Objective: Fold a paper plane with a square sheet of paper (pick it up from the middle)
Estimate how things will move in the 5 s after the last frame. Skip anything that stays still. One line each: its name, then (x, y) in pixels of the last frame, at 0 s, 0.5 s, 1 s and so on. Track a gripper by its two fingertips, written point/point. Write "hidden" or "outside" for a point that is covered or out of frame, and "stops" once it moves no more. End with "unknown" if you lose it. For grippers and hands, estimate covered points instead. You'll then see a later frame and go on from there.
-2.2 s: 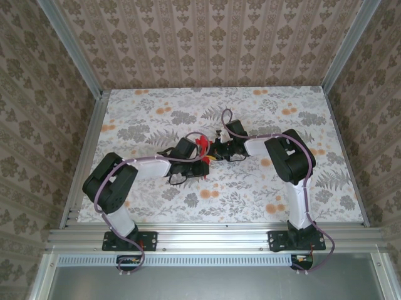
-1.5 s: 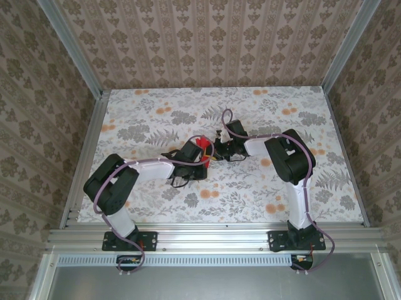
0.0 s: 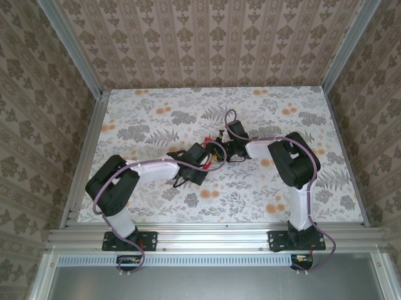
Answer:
robot's left gripper: (199, 176)/(199, 176) (197, 174)/(197, 174) (196, 173)/(196, 173) (196, 173)/(196, 173) (196, 173)/(196, 173) (193, 173)/(197, 174) (188, 168)/(197, 167) (196, 168)/(198, 167) stops
robot's right gripper: (204, 152)/(207, 156) (204, 154)/(207, 157) (206, 156)/(211, 160) (205, 154)/(208, 157) (203, 158)/(206, 160) (203, 159)/(204, 159) (202, 158)/(202, 158) (199, 161)/(199, 161) stops

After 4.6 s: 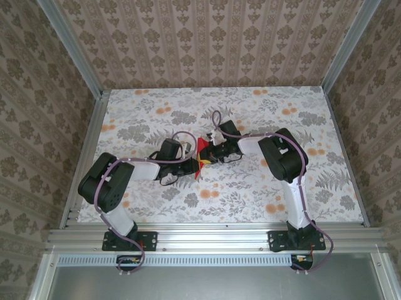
robot's left gripper: (197, 168)/(199, 167) (198, 169)/(198, 168) (199, 169)/(199, 169) (199, 169)/(199, 169) (199, 169)/(199, 169) (199, 169)/(199, 169) (200, 174)/(201, 173) (198, 176)/(199, 176) (196, 184)/(196, 184) (197, 170)/(198, 170) (197, 170)/(198, 170)
robot's right gripper: (198, 160)/(199, 161) (199, 160)/(199, 161) (198, 159)/(200, 160) (208, 147)/(210, 148) (203, 161)/(204, 162) stops

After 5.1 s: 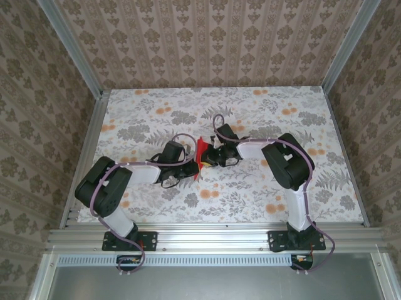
robot's right gripper: (201, 162)/(202, 163) (199, 162)/(201, 163) (197, 152)/(199, 153) (200, 158)/(202, 159) (200, 158)/(202, 159) (200, 158)/(202, 159) (196, 153)/(197, 153) (192, 160)/(194, 161) (192, 155)/(193, 155) (192, 147)/(193, 147) (194, 137)/(196, 138)

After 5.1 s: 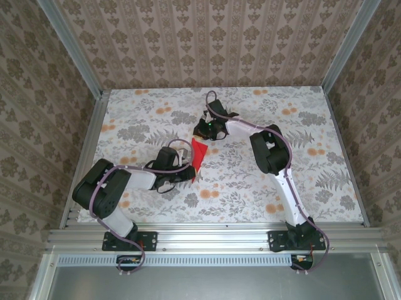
robot's right gripper: (195, 134)/(196, 135) (196, 130)/(197, 131) (191, 155)/(191, 155) (190, 157)/(190, 157) (189, 146)/(189, 146) (195, 131)/(195, 131) (190, 144)/(190, 144) (192, 154)/(192, 154) stops

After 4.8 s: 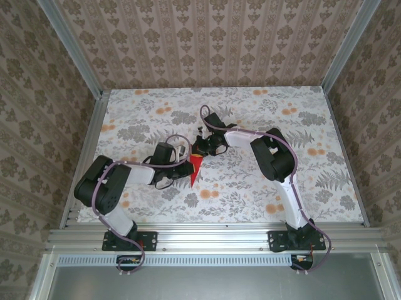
red folded paper: (196, 161) (196, 161) (196, 161) (196, 161) (197, 161) (197, 161) (197, 160) (203, 154) (205, 158) stops
robot's left gripper: (193, 170)/(194, 170) (196, 179)/(197, 179) (196, 184)/(198, 184) (185, 164)/(197, 163) (182, 158)/(200, 160) (187, 160)/(199, 162) (192, 159)/(192, 159) (198, 153)/(198, 152) (200, 157)/(200, 157) stops
robot's right gripper: (193, 154)/(193, 154) (192, 154)/(193, 154) (192, 153)/(193, 154) (196, 129)/(205, 134) (222, 133)/(239, 140) (237, 138)/(254, 146) (237, 138)/(254, 146) (226, 148)/(241, 153) (212, 162)/(220, 164) (204, 162)/(209, 162) (203, 166)/(210, 166)

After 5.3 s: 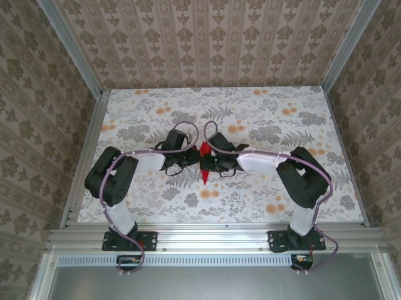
red folded paper: (206, 159) (204, 161) (205, 160) (206, 161) (206, 161) (206, 158) (208, 138) (208, 134) stops
robot's left gripper: (200, 158)/(200, 158) (199, 159)/(199, 159) (196, 159)/(198, 158) (179, 152)/(183, 149) (173, 156)/(177, 153) (169, 157)/(174, 154) (152, 161)/(164, 154) (139, 165)/(157, 154) (138, 165)/(156, 155) (135, 161)/(154, 151) (119, 145)/(141, 136)
robot's right gripper: (202, 166)/(209, 167) (201, 169)/(208, 170) (207, 168)/(208, 168) (209, 169)/(211, 169) (207, 170)/(211, 169) (208, 166)/(209, 166) (212, 140)/(213, 140) (212, 142)/(214, 141) (211, 142)/(213, 141) (206, 132)/(219, 128) (233, 121)/(257, 117)

